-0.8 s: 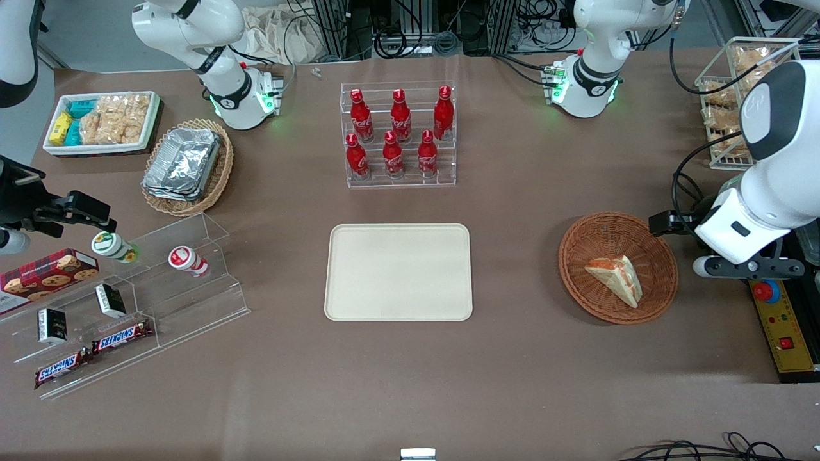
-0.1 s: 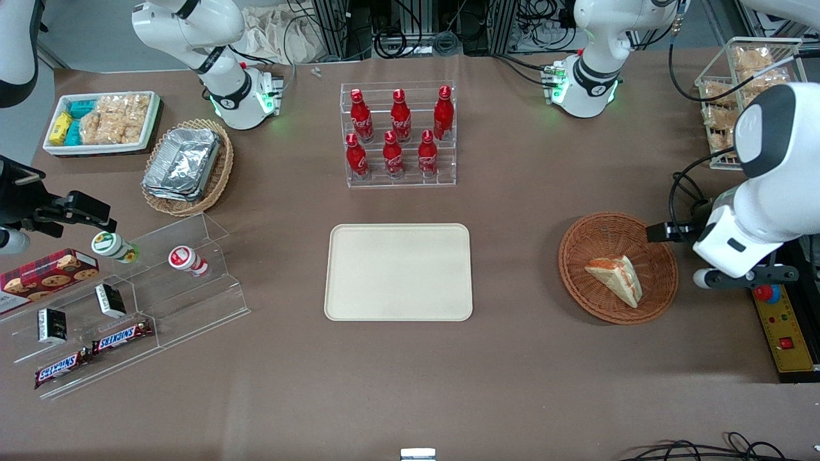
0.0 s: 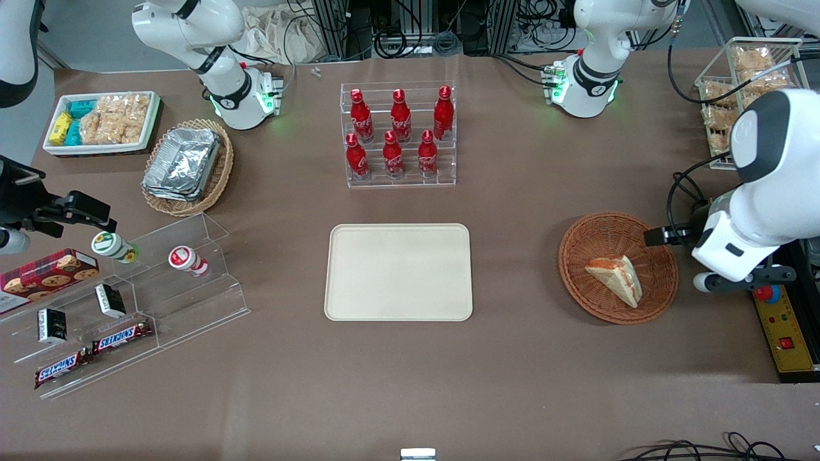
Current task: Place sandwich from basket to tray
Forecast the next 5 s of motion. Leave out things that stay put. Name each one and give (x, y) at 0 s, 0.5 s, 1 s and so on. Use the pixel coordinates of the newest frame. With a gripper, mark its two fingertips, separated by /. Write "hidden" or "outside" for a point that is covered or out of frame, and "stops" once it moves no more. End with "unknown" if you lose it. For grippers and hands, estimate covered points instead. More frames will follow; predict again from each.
triangular sandwich: (616, 278) (616, 278) (616, 278) (616, 278) (616, 278) (616, 278) (616, 278) (618, 277) (623, 275) (630, 270) (576, 239)
gripper: (650, 250)/(697, 242) (629, 267)/(664, 250) (619, 276)/(648, 255) (619, 280)/(645, 258) (616, 282)/(642, 260) (626, 282)/(653, 257) (618, 283)/(643, 259) (624, 283)/(639, 266) (627, 280)/(632, 275) (636, 272)/(641, 267) (582, 239)/(590, 236)

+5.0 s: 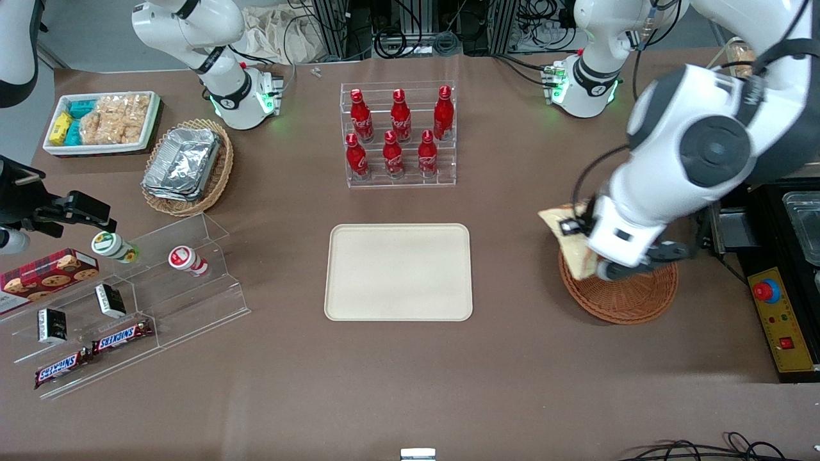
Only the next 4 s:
triangular sandwich: (573, 237) hidden hidden hidden hidden hidden (447, 283) stops
gripper: (576, 237)/(584, 234) (498, 236)/(506, 235) (460, 267)/(467, 267) (449, 280)/(457, 280) (439, 281)/(467, 283) (436, 284)/(473, 286) (492, 281)/(535, 277) (550, 238)/(598, 237) (667, 221)/(721, 224)

